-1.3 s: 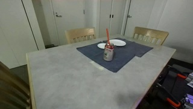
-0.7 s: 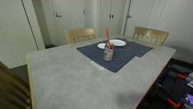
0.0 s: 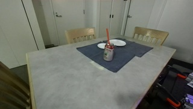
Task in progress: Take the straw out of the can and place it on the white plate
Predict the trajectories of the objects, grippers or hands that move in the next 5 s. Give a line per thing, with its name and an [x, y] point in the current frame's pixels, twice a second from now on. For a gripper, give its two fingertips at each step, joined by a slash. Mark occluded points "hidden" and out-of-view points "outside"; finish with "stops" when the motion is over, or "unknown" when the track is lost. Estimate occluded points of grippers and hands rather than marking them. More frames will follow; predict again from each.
red straw: [109, 43] [109, 43] [109, 43] [109, 43] [109, 43] [109, 43] [109, 43] [110, 41] [111, 37] [112, 29] [113, 23]
gripper: [125, 0]/outside [119, 11]/[110, 12] [115, 26]/[106, 28] [111, 27]/[102, 29] [110, 31]/[101, 33] [110, 33]/[104, 35] [109, 35]/[107, 35] [109, 33]/[108, 33] [111, 28]/[110, 28] [111, 17]/[110, 18] [112, 11]/[111, 11]

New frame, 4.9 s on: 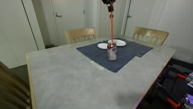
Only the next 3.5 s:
red straw: [112, 23] [117, 22] [123, 20] [128, 19] [128, 27] [124, 31] [120, 36] [114, 43]
gripper: [111, 12]/[111, 12] [114, 10]/[113, 10] [118, 7]/[117, 7] [126, 11]/[125, 12] [126, 20]/[126, 21] [123, 28]/[122, 28] [121, 32]/[120, 33] [122, 30]/[119, 33]

